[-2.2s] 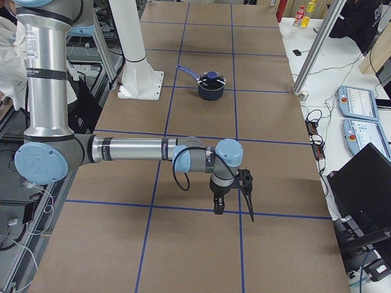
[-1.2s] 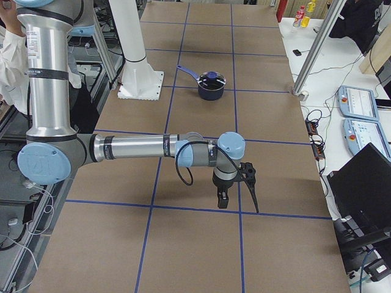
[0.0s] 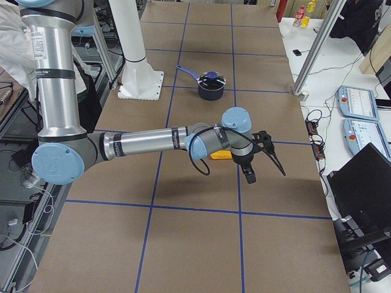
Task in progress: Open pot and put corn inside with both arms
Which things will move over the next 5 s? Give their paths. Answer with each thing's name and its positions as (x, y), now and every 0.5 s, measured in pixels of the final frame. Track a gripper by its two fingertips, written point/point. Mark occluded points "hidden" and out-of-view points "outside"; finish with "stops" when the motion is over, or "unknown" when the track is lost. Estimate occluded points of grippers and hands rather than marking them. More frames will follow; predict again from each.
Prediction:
glass lid with blue knob: (211, 79) (211, 79) (211, 79) (211, 79) (211, 79) (211, 79) (211, 79) (211, 78) (211, 76) (210, 74) (210, 64)
robot's left gripper: outside (234, 2)/(231, 7) (226, 31)/(225, 38) (219, 49)/(219, 57) (214, 63)/(215, 72) (213, 67)/(215, 76) (211, 69)/(213, 78) (211, 72)/(212, 81) (211, 75)/(212, 81) (211, 72)/(212, 79) (208, 56)/(208, 62)

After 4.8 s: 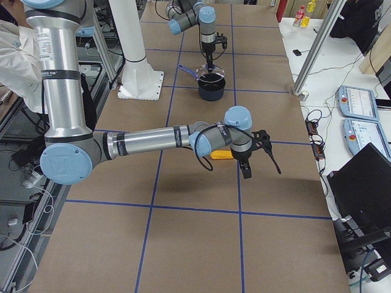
glass lid with blue knob: (210, 73) (209, 54) (206, 43) (204, 38) (202, 37) (202, 39) stops
robot's left gripper: (210, 66)/(210, 72) (209, 46)/(208, 51) (207, 32)/(205, 38) (204, 29)/(201, 34) (203, 34)/(199, 38) (203, 35)/(199, 39) (205, 32)/(200, 38) (215, 17)/(210, 22) (218, 2)/(214, 8) outside/(214, 0) outside/(214, 0)
robot's right gripper: (240, 158)/(246, 176) (240, 158)/(246, 176) (240, 158)/(246, 176) (239, 159)/(245, 177) (239, 159)/(245, 177) (239, 158)/(245, 176) (239, 158)/(245, 175) (239, 156)/(245, 174) (238, 155)/(244, 173) (234, 145)/(238, 161) (230, 138)/(232, 152)

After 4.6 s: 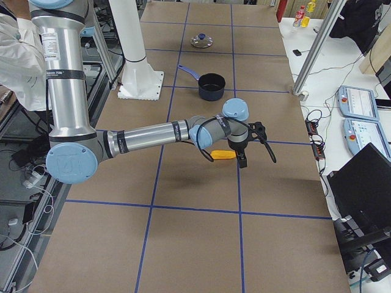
yellow corn cob: (224, 155) (224, 155) (224, 155) (224, 155) (225, 149) (227, 139) (228, 104) (219, 85) (214, 82) (211, 87) (211, 89)
robot's right gripper: (233, 143)/(237, 159) (229, 138)/(232, 152) (229, 144)/(232, 158) (225, 150)/(228, 163) (225, 152)/(226, 157) (230, 132)/(232, 137) (233, 97)/(233, 102) (221, 79)/(220, 83) (215, 81)/(213, 85) (214, 81)/(211, 88) (218, 77)/(216, 87)

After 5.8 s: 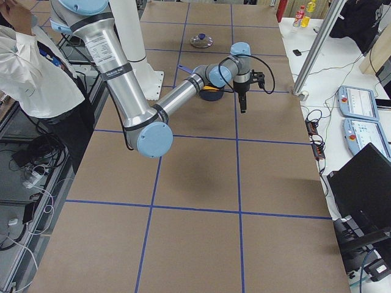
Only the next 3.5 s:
robot's right gripper: (241, 101)/(243, 113) (245, 135)/(251, 150) (221, 173)/(226, 192) (208, 185)/(210, 205) (207, 187)/(209, 207) stops

